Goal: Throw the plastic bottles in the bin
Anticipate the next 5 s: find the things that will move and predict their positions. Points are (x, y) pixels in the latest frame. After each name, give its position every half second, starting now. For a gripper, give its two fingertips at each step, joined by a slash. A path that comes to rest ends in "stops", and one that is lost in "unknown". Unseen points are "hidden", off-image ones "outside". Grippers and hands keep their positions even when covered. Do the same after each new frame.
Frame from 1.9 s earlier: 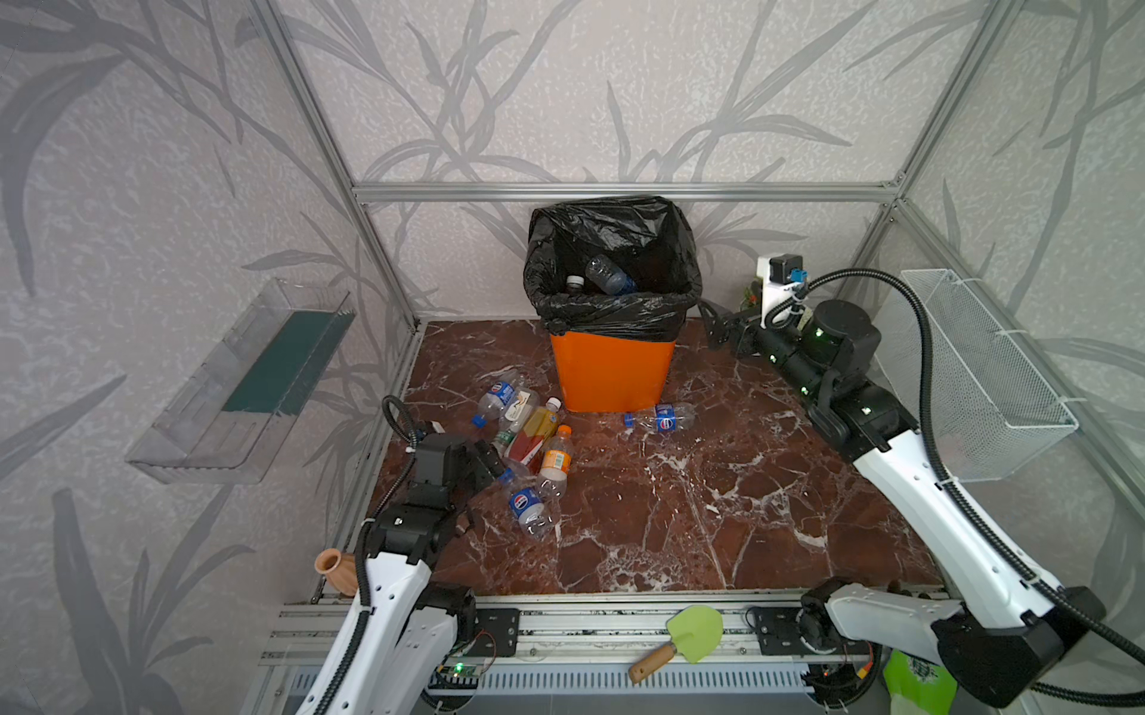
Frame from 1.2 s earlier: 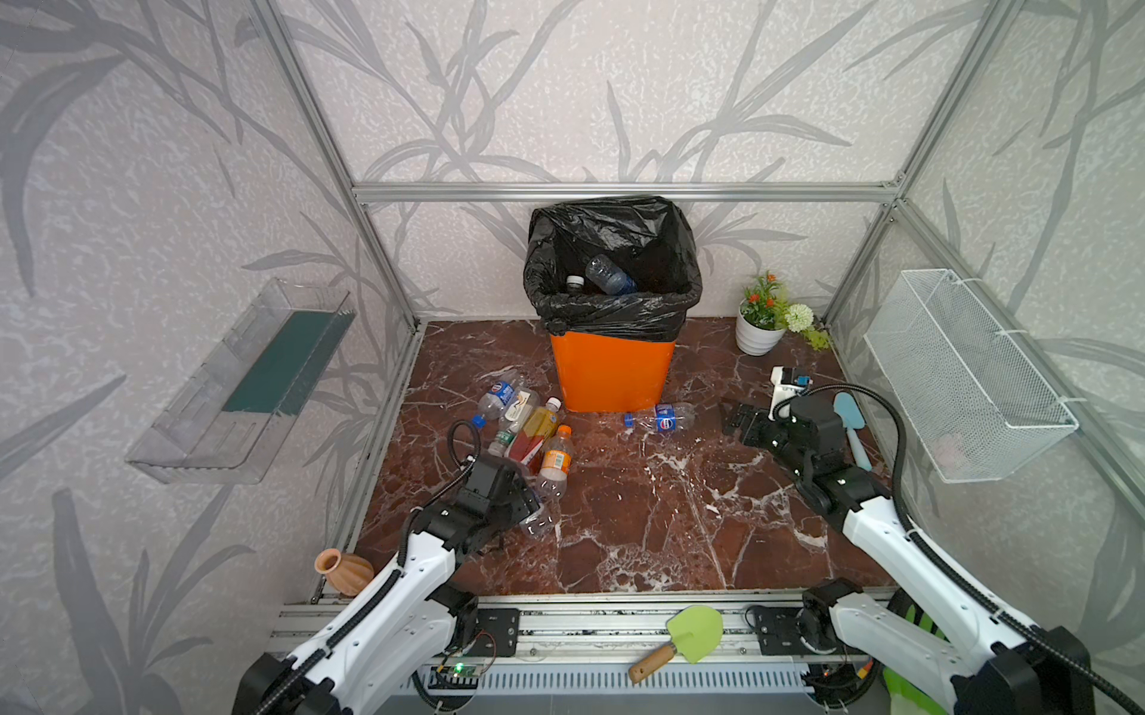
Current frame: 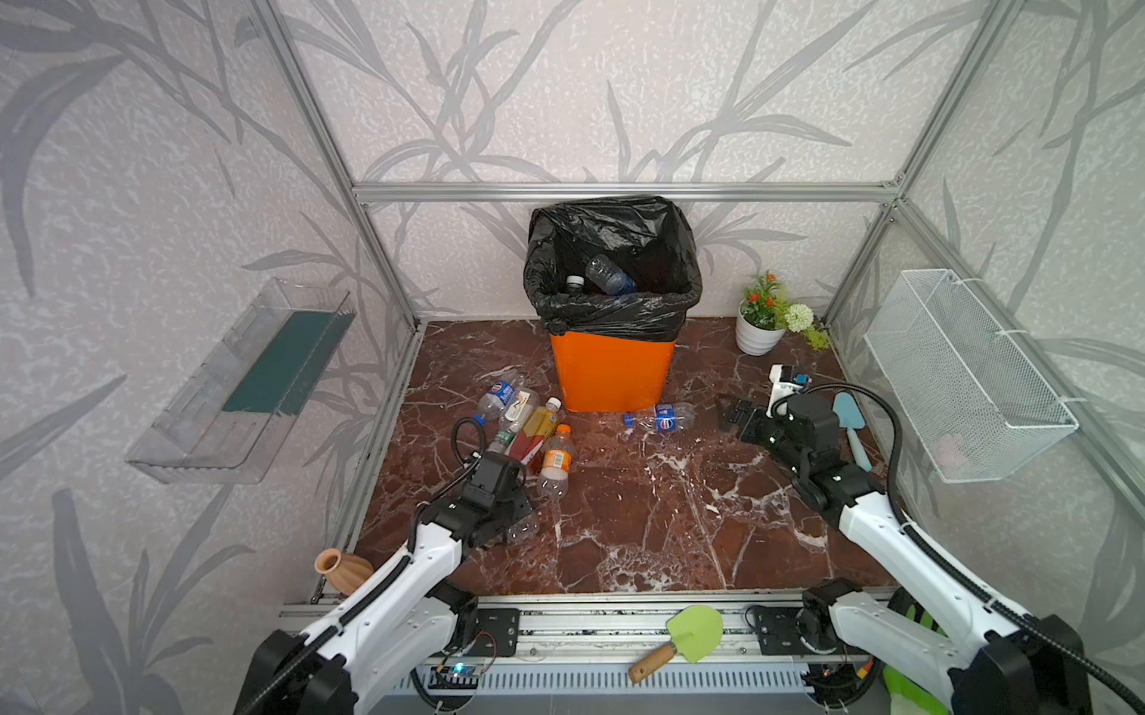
blue-label water bottle: (517, 509) (538, 362) (558, 214) (631, 273) (641, 284) stops
orange-capped bottle: (556, 461) (556, 461) (556, 461) (556, 461) (556, 461) (556, 461) (556, 461) (559, 463) (551, 446) (528, 377) (552, 287)
robot's left gripper: (506, 510)/(527, 496) (449, 433)/(472, 420) (549, 221)/(584, 217) (559, 243)/(612, 244) (513, 382)/(561, 381) (529, 459)/(566, 462) (537, 465)/(572, 470) (547, 464)/(578, 469) (552, 464)/(573, 467) (496, 408)/(521, 409) (563, 200)/(602, 207)
robot's right gripper: (717, 396)/(755, 406) (724, 396)/(761, 409) (732, 398)/(769, 411) (733, 403)/(770, 415) (709, 415)/(741, 430) stops

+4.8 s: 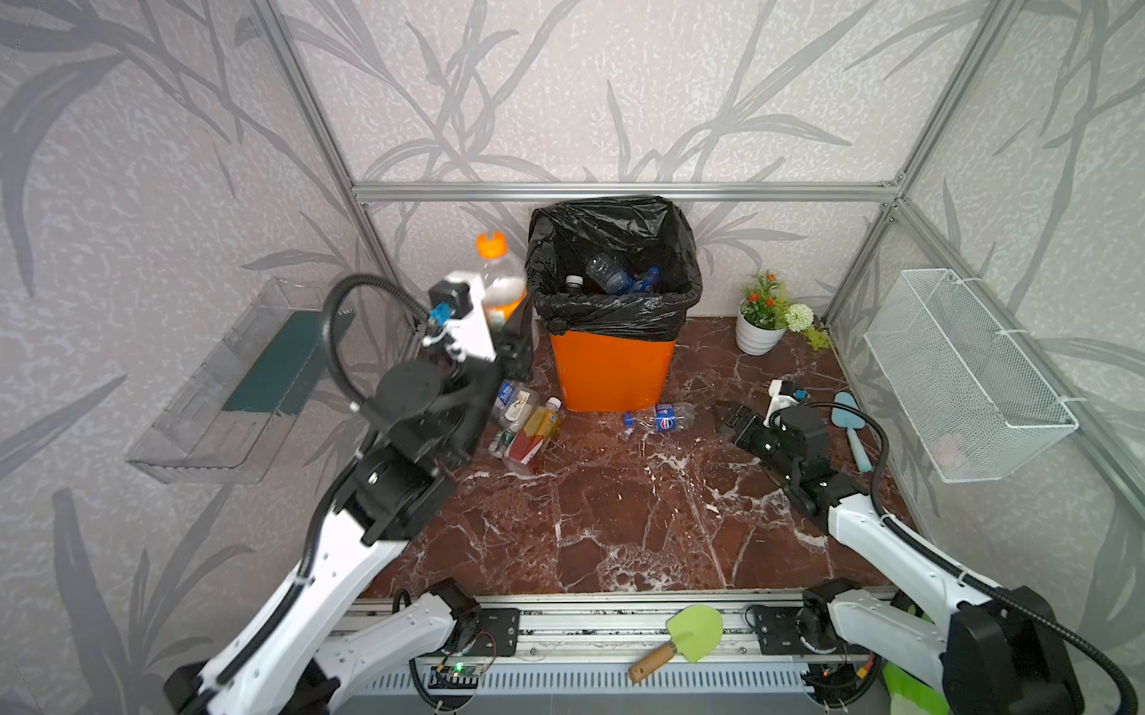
orange-capped bottle: (504, 293) (624, 277) stops
yellow and red bottle: (533, 436) (533, 436) (533, 436) (533, 436) (533, 436) (535, 437) (540, 438) (534, 429) (495, 365) (475, 276) (615, 280)
robot's left gripper: (504, 293)/(534, 298) (581, 219)/(635, 228) (528, 309)/(586, 319) (495, 424)/(544, 428) (513, 437)/(552, 439) (522, 438)/(556, 441) (527, 442)/(559, 445) (530, 438)/(555, 438) (470, 388)/(501, 384) (488, 240)/(524, 240) (548, 223)/(603, 228)

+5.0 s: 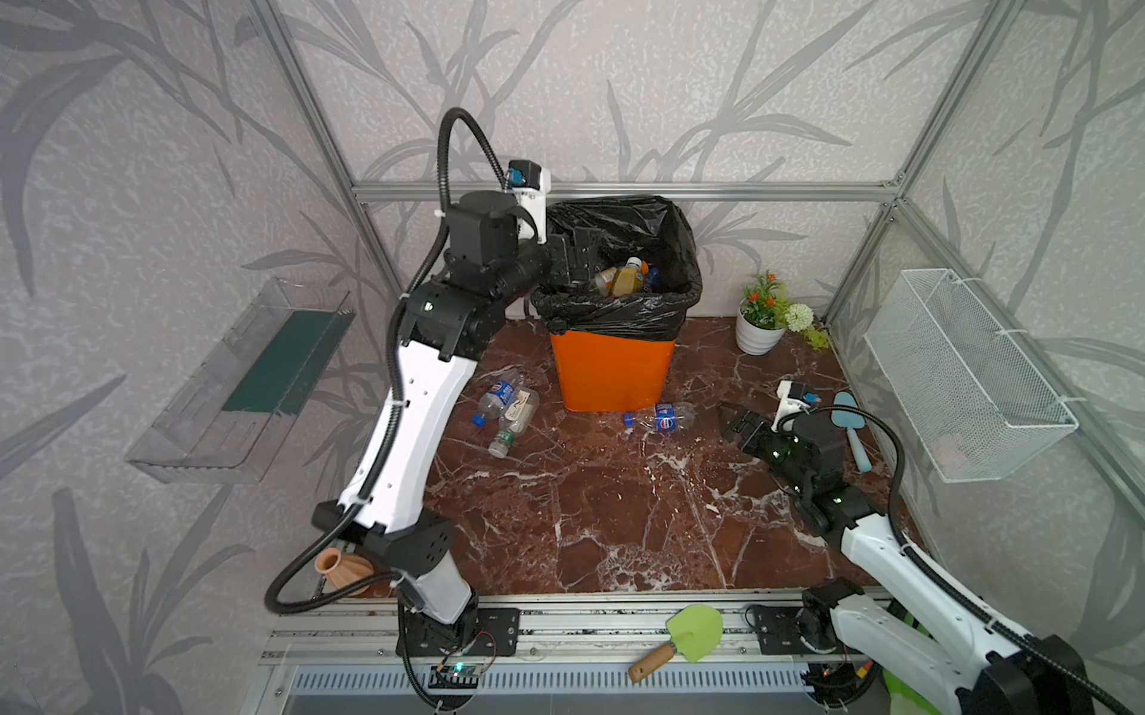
clear white-label bottle: (513, 422) (513, 422) (513, 422) (513, 422) (514, 423) (516, 424) (520, 421) (490, 383) (497, 275) (634, 273) (657, 281)
robot's left gripper: (546, 228)/(602, 234) (481, 359)/(536, 357) (484, 417)/(528, 415) (496, 416)/(533, 413) (502, 409)/(536, 409) (506, 414)/(536, 414) (516, 415)/(536, 415) (504, 392)/(527, 389) (460, 273)/(488, 272) (577, 238)/(627, 239) (458, 291)/(519, 286)

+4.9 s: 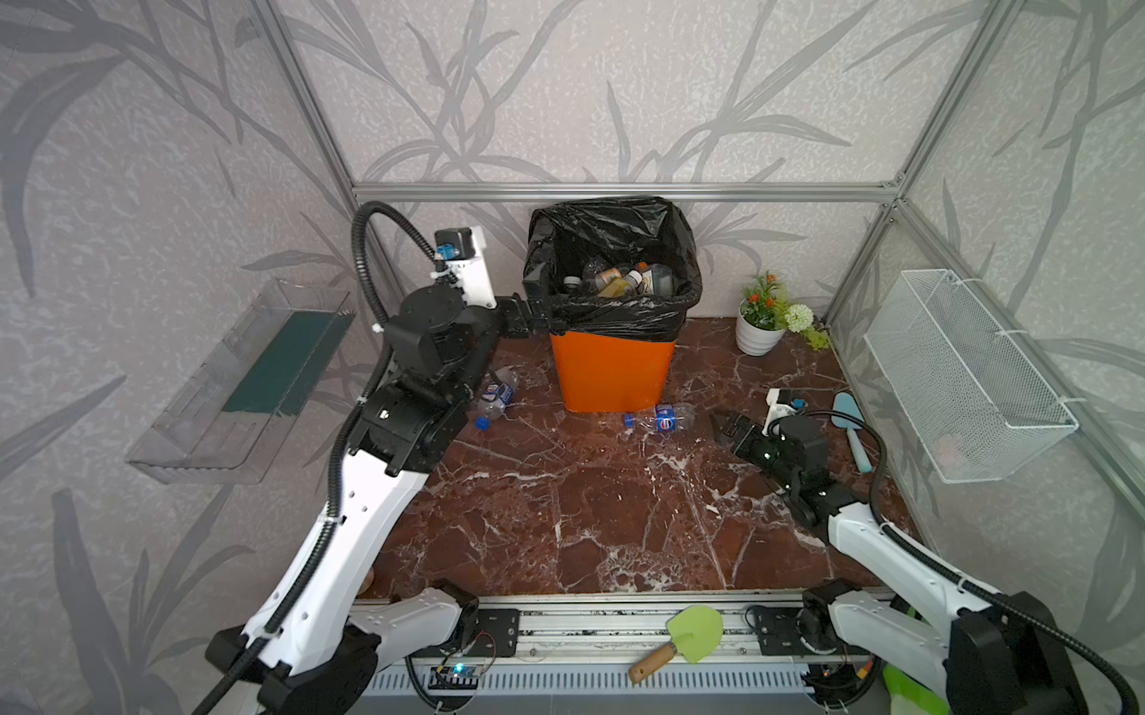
blue-label water bottle: (496, 399) (496, 399) (496, 399) (498, 400) (503, 406) (496, 388) (431, 307) (600, 268) (567, 256) (571, 286) (571, 286)
robot's left gripper: (485, 268)/(548, 268) (459, 365)/(507, 359) (475, 389)/(513, 386) (481, 392)/(515, 389) (497, 405)/(514, 403) (491, 381)/(508, 376) (430, 295)/(451, 291) (567, 199)/(619, 197) (524, 293)/(581, 301) (474, 403)/(528, 396) (478, 423)/(529, 415)
robot's right gripper: (711, 412)/(741, 429) (709, 413)/(738, 430) (709, 413)/(739, 430) (704, 417)/(734, 433) (704, 416)/(734, 432) (708, 411)/(737, 426) (709, 410)/(739, 425) (714, 408)/(744, 423) (703, 415)/(733, 431) (663, 415)/(694, 434) (660, 411)/(693, 434)

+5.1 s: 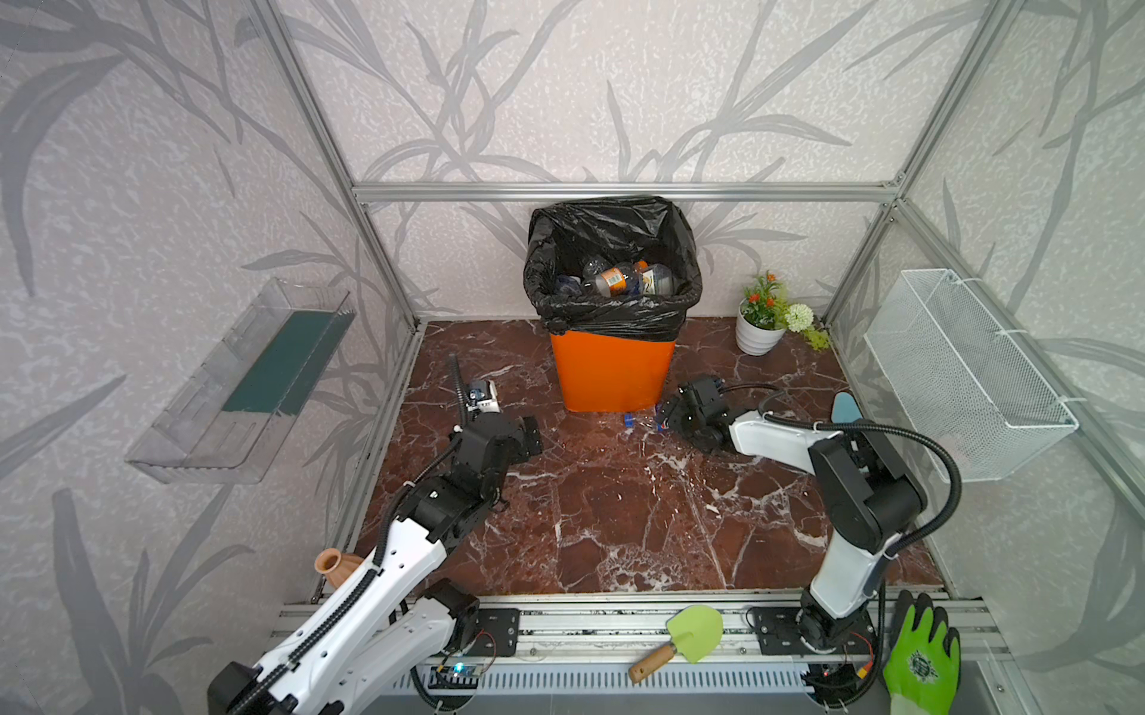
blue-label water bottle: (660, 418) (669, 418) (698, 427) (708, 432) (719, 436) (752, 388) (716, 252) (579, 257) (574, 268) stops
robot's left gripper: (479, 423)/(530, 415) (479, 425)/(530, 416) (483, 426)/(533, 417) (485, 426)/(534, 417) (484, 427)/(533, 417) (476, 436)/(524, 422) (468, 443)/(513, 423) (474, 447)/(519, 429) (461, 444)/(507, 424) (442, 439)/(491, 421) (430, 431)/(477, 416)
robot's right gripper: (660, 411)/(693, 433) (671, 412)/(699, 424) (695, 417)/(731, 432) (685, 418)/(721, 434) (700, 430)/(722, 438) (729, 390)/(750, 396) (744, 257)/(764, 260) (651, 249)/(694, 249) (719, 352)/(769, 341) (738, 438)/(784, 432) (735, 409)/(779, 405)

